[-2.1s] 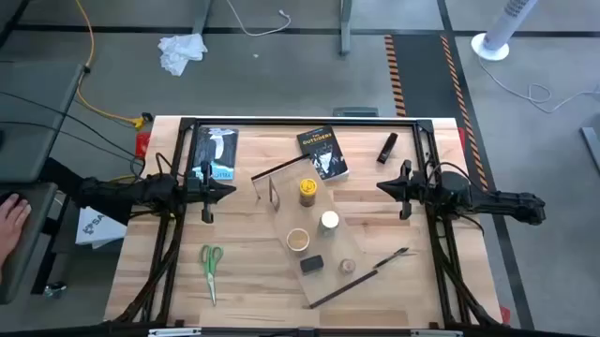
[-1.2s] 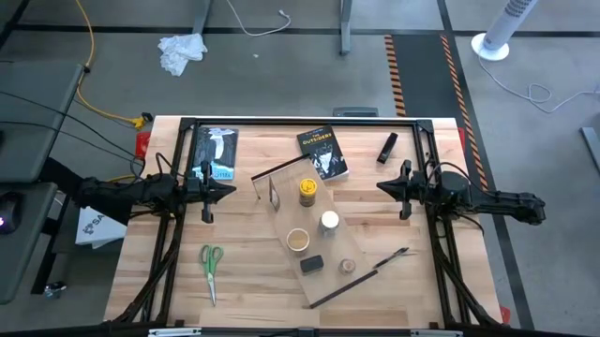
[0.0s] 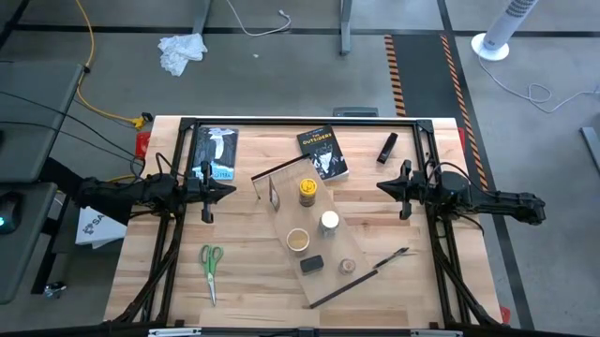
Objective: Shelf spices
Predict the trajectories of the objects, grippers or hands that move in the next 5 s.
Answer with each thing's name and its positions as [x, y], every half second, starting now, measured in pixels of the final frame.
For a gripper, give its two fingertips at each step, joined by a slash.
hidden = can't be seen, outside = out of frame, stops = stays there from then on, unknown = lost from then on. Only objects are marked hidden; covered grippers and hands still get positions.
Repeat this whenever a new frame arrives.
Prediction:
wooden shelf with black frame: [311, 228] [311, 228] [311, 228] [311, 228] [311, 228] [311, 228] [312, 227] [310, 224] [307, 220] [304, 217] [302, 212]
orange-brown spice packet: [274, 195] [274, 195] [274, 195] [274, 195] [274, 195] [274, 195] [273, 194] [270, 196] [265, 203] [260, 209] [259, 213]
yellow-lidded spice jar: [307, 192] [307, 192] [307, 192] [307, 192] [307, 192] [307, 192] [307, 190] [302, 189] [295, 189] [287, 188] [281, 188]
white-lidded spice jar: [328, 224] [328, 224] [328, 224] [328, 224] [328, 224] [328, 224] [328, 222] [327, 216] [324, 209] [321, 202] [318, 194]
round tan-topped canister: [298, 242] [298, 242] [298, 242] [298, 242] [298, 242] [298, 242] [299, 240] [301, 237] [305, 235] [309, 233] [313, 226]
black rectangular spice tin: [311, 265] [311, 265] [311, 265] [311, 265] [311, 265] [311, 265] [312, 263] [317, 257] [324, 250] [331, 243] [335, 232]
small glass shaker: [347, 267] [347, 267] [347, 267] [347, 267] [347, 267] [347, 267] [347, 264] [350, 255] [353, 241] [356, 227] [355, 211]
robot's left gripper: [236, 189]/[236, 189] [220, 162]/[220, 162] [251, 150]/[251, 150] [255, 131]/[255, 131] [248, 152]/[248, 152] [238, 152]/[238, 152] [253, 154]/[253, 154] [250, 169]/[250, 169] [243, 185]/[243, 185] [238, 198]/[238, 198] [235, 206]/[235, 206]
robot's right gripper: [376, 185]/[376, 185] [376, 185]/[376, 185] [376, 185]/[376, 185] [415, 145]/[415, 145] [386, 230]/[386, 230] [380, 295]/[380, 295] [376, 274]/[376, 274] [377, 257]/[377, 257] [377, 238]/[377, 238] [378, 218]/[378, 218] [375, 198]/[375, 198]

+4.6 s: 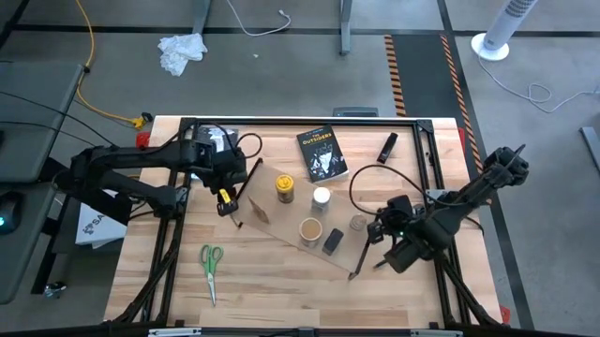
orange-brown spice packet: [259, 211] [259, 214] [260, 218] [260, 218] [260, 218] [260, 218] [260, 218] [243, 220] [238, 244] hidden hidden
white-lidded spice jar: [321, 200] [316, 192] [312, 184] stops
round tan-topped canister: [310, 232] [314, 224] [317, 216] stops
black rectangular spice tin: [333, 242] [336, 229] [339, 216] stops
small glass shaker: [357, 223] [354, 207] [352, 191] stops
robot's left gripper: [237, 200]/[237, 200] [234, 208]/[234, 208] [234, 210]/[234, 210] [227, 194]/[227, 194] [240, 192]/[236, 203] [262, 198]/[256, 217] [264, 203]/[262, 218] [239, 211]/[239, 212] [234, 237]/[234, 237] [246, 259]/[246, 259] [249, 256]/[249, 256]
robot's right gripper: [378, 213]/[378, 213] [374, 192]/[374, 192] [367, 179]/[367, 179] [378, 171]/[378, 171] [375, 173]/[376, 171] [376, 185]/[379, 179] [379, 190]/[381, 182] [379, 193]/[380, 185] [375, 192]/[376, 184] [383, 233]/[382, 226] [365, 254]/[365, 252]

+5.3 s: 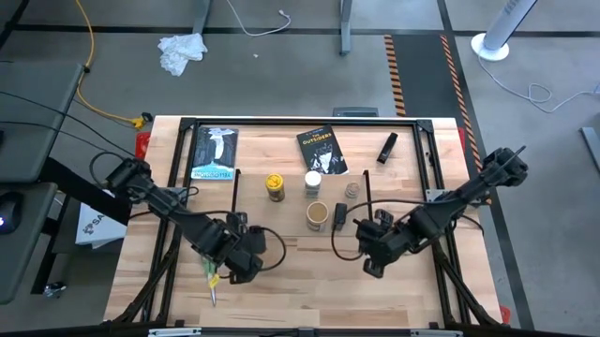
wooden shelf with black frame: [301, 206] [300, 198] [295, 185] [295, 174] stops
yellow-lidded spice jar: [275, 187] [274, 183] [268, 170] [271, 154] stops
white-lidded spice jar: [312, 184] [310, 177] [305, 164] [307, 153] stops
round tan-topped canister: [317, 216] [318, 207] [311, 193] [308, 181] stops
black rectangular spice tin: [339, 216] [339, 207] [333, 192] [330, 183] stops
small glass shaker: [352, 191] [350, 181] [343, 167] [344, 161] stops
robot's left gripper: [251, 246]/[251, 247] [255, 238]/[255, 238] [250, 221]/[250, 221] [242, 203]/[242, 203] [231, 241]/[231, 242] [235, 236]/[235, 240] [233, 229]/[234, 242] [232, 225]/[233, 238] [244, 198]/[247, 213] [262, 155]/[267, 169] [259, 148]/[267, 164]
robot's right gripper: [359, 247]/[359, 247] [355, 226]/[355, 226] [348, 212]/[348, 212] [346, 211]/[346, 211] [345, 224]/[345, 224] [343, 224]/[343, 224] [342, 223]/[342, 223] [342, 221]/[342, 221] [342, 216]/[342, 216] [352, 183]/[353, 174] [347, 173]/[350, 151]

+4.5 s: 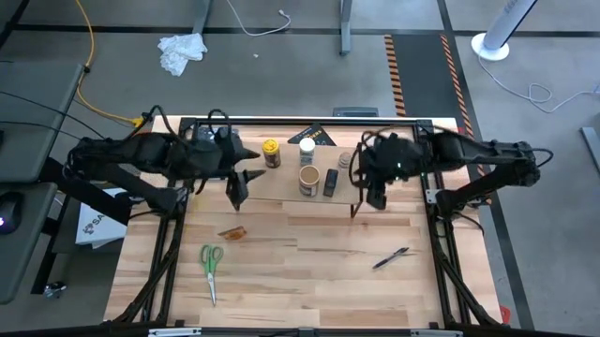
small glass shaker: [344, 161] [344, 161] [344, 161] hidden hidden hidden hidden hidden hidden hidden [376, 245]
robot's left gripper: [262, 155]/[267, 169] [259, 148]/[267, 164] [247, 149]/[255, 165] [246, 157]/[254, 173] [248, 157]/[255, 173] [254, 150]/[261, 167] [254, 150]/[261, 167] [253, 150]/[261, 167] [255, 147]/[262, 164] [266, 135]/[270, 154] [270, 130]/[273, 147]
robot's right gripper: [352, 183]/[353, 174] [347, 173]/[350, 151] [343, 167]/[345, 147] [341, 169]/[343, 153] [353, 156]/[355, 146] [364, 230]/[366, 218] [373, 245]/[378, 237] [370, 245]/[378, 232] [381, 249]/[387, 228] [367, 211]/[379, 191] [365, 210]/[377, 190]

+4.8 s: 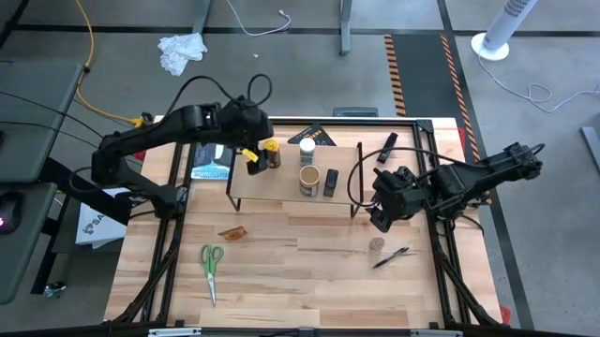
yellow-lidded spice jar: [271, 154] [272, 154] [272, 154] [273, 154] hidden hidden hidden hidden [244, 258] stops
robot's left gripper: [272, 134]/[275, 151] [270, 130]/[273, 146] [270, 136]/[273, 152] [273, 142]/[275, 158] [272, 146]/[273, 159] [239, 224]/[235, 240] [245, 249]/[243, 264] [248, 248]/[245, 268] [254, 221]/[252, 242] [271, 176]/[278, 197] [275, 171]/[283, 192]
robot's right gripper: [365, 210]/[377, 190] [364, 210]/[376, 190] [361, 207]/[373, 187] [360, 207]/[373, 188] [360, 207]/[372, 188] [358, 207]/[370, 188] [358, 208]/[370, 189] [358, 209]/[370, 189] [358, 215]/[365, 193] [334, 179]/[343, 160] [347, 174]/[348, 172]

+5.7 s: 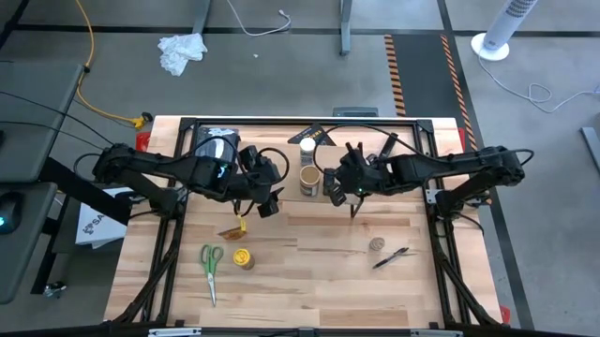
black rectangular spice tin: [329, 183] [325, 180] [325, 180] [325, 180] [325, 180] [324, 178] [327, 176] [343, 189] [365, 237] [364, 256] [354, 256]
robot's left gripper: [275, 166]/[283, 186] [274, 166]/[282, 186] [268, 165]/[274, 186] [268, 162]/[273, 182] [268, 161]/[273, 182] [268, 160]/[274, 180] [268, 161]/[274, 181] [268, 162]/[273, 183] [269, 157]/[277, 176] [283, 147]/[293, 165] [285, 145]/[296, 163]
robot's right gripper: [335, 176]/[335, 176] [336, 161]/[336, 161] [324, 193]/[328, 187] [318, 196]/[332, 178] [320, 188]/[337, 172] [321, 183]/[335, 170] [326, 176]/[332, 171] [348, 198]/[351, 192] [380, 253]/[383, 245] [367, 260]/[371, 253] [352, 258]/[357, 251]

